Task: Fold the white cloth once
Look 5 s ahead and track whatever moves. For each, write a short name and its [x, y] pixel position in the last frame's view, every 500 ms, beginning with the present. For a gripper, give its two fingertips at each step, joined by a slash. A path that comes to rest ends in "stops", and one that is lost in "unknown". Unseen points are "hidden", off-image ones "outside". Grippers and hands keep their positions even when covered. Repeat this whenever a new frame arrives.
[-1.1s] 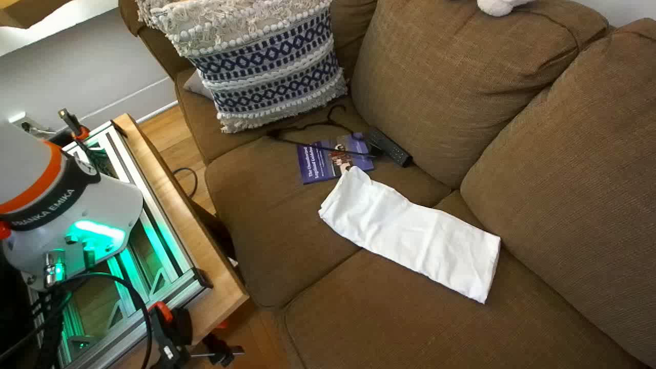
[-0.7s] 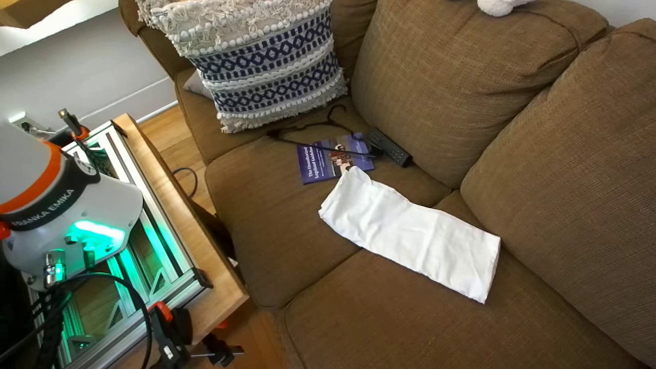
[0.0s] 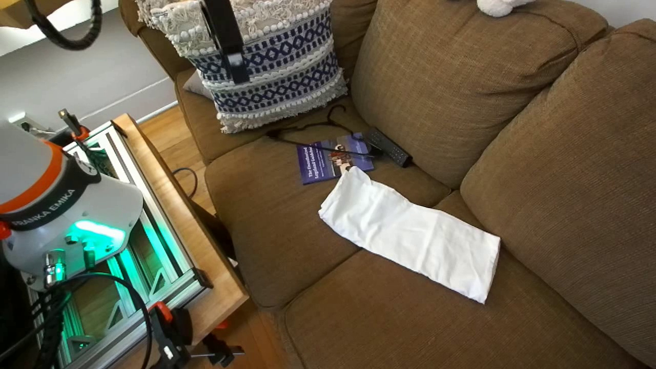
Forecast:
white cloth: [410, 235] [410, 235] [410, 235] [410, 235] [410, 235] [410, 235] [410, 235] [410, 235] [410, 235] [410, 235] [399, 226]
gripper: [244, 80]/[236, 73] [250, 80]/[240, 73] [279, 119]/[259, 105] [298, 169]/[274, 154] [308, 169]/[285, 154] [328, 164]/[305, 151] [347, 183]/[324, 171] [352, 203]/[329, 190] [356, 192]/[335, 182] [348, 191]/[340, 187] [340, 186]/[338, 185]

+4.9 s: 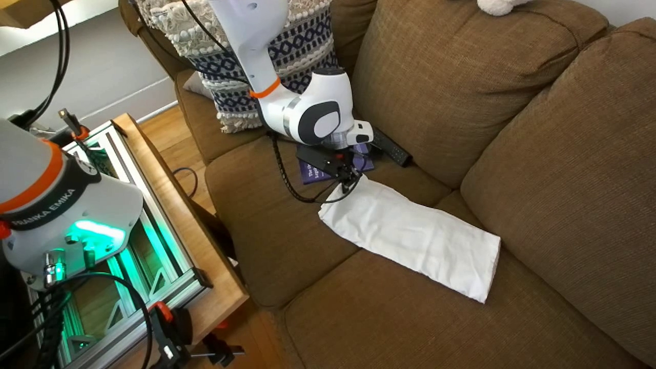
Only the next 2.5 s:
white cloth: [410, 235] [371, 201] [343, 178] [367, 193] [371, 195] [374, 198]
gripper: [345, 191]/[344, 190] [317, 155]/[315, 154] [302, 132]/[300, 132] [360, 167]/[358, 167] [385, 179]/[384, 179] [403, 194]/[399, 193]

